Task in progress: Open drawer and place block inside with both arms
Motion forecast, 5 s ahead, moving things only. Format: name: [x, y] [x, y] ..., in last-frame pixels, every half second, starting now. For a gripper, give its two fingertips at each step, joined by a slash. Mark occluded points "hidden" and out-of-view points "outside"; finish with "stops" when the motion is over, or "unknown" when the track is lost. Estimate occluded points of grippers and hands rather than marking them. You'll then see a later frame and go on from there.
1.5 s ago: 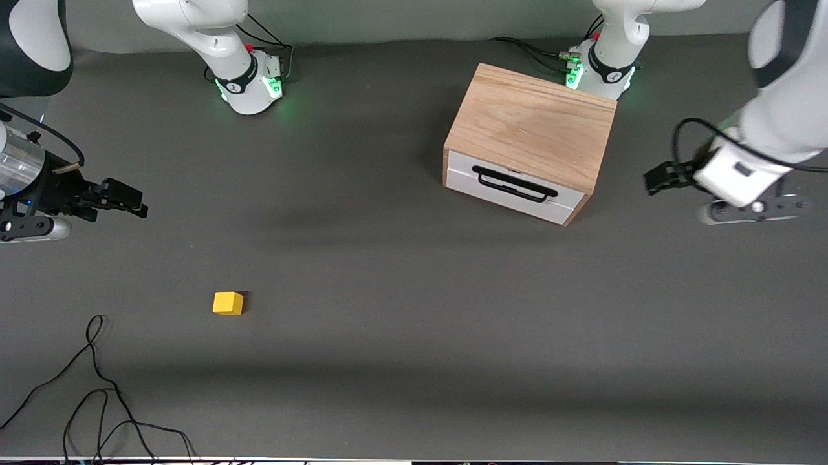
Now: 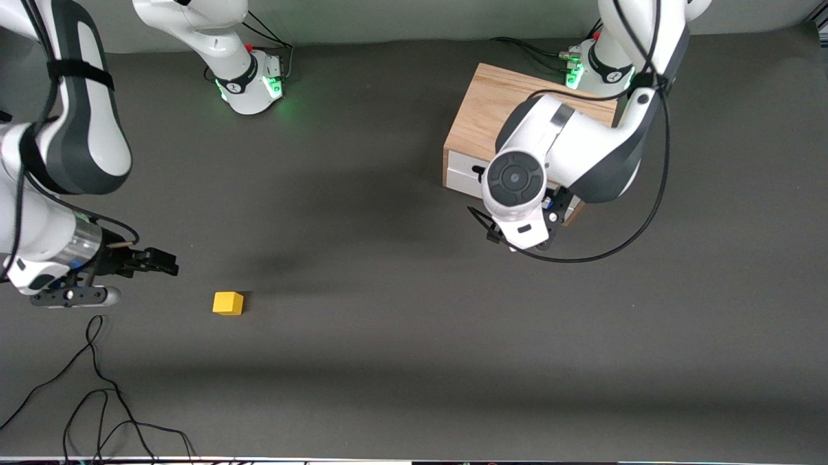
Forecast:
white-fronted wooden drawer: [527, 156] [527, 156] [527, 156] [527, 156] [526, 158] [522, 169] [516, 184] [510, 199] [506, 209] stops
left gripper: [177, 271]/[173, 258] [210, 304]/[209, 292] [227, 307]/[227, 297] [237, 307]/[237, 297] [241, 305]/[241, 295] [243, 305]/[243, 294] [244, 305]/[244, 293] [245, 305]/[245, 293] [243, 305]/[243, 294] [239, 305]/[239, 294] [232, 305]/[232, 294]
right gripper: [508, 201]/[506, 217] [511, 196]/[507, 210] [514, 188]/[509, 202] [515, 182]/[511, 195] [514, 184]/[511, 195] [509, 197]/[507, 207] [502, 215]/[500, 226] [496, 232]/[492, 242] [491, 244]/[486, 258] [542, 253]/[542, 267] [626, 255]/[634, 268]

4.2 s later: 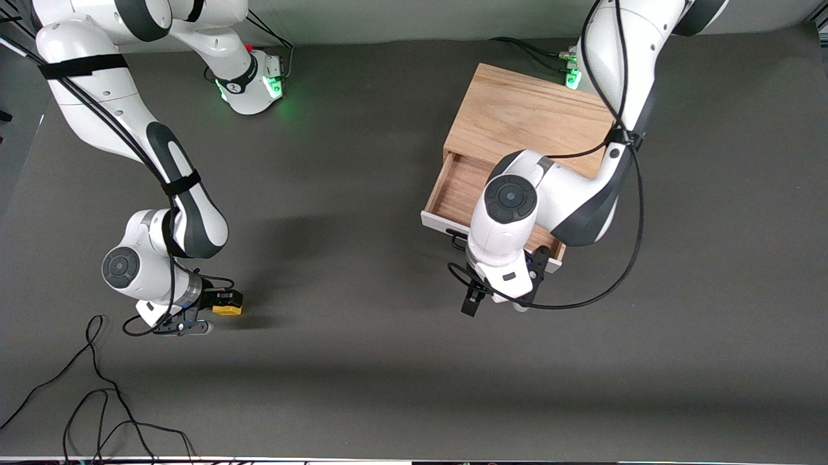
yellow block: [228, 302] [223, 303] [208, 298] [230, 264] [302, 229] [398, 207] [471, 193] [479, 196] stops
left gripper: [242, 305]/[242, 294] [237, 306]/[237, 294] [223, 301]/[223, 289] [247, 268]/[248, 256] [319, 235]/[321, 222] [410, 214]/[413, 200] [479, 200]/[483, 186] [487, 204]/[491, 190] [491, 205]/[495, 188] [492, 210]/[497, 191] [432, 232]/[436, 217]
right gripper: [489, 248]/[484, 264] [575, 256]/[579, 269] [649, 229]/[655, 243] [677, 193]/[679, 209] [681, 182]/[682, 201] stops

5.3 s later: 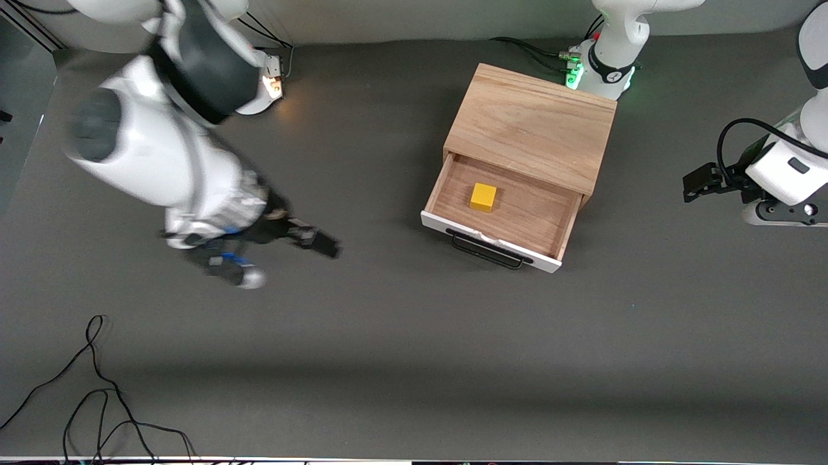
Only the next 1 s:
left gripper: [335, 254]/[339, 243] [191, 249]/[191, 238] [153, 241]/[152, 229]

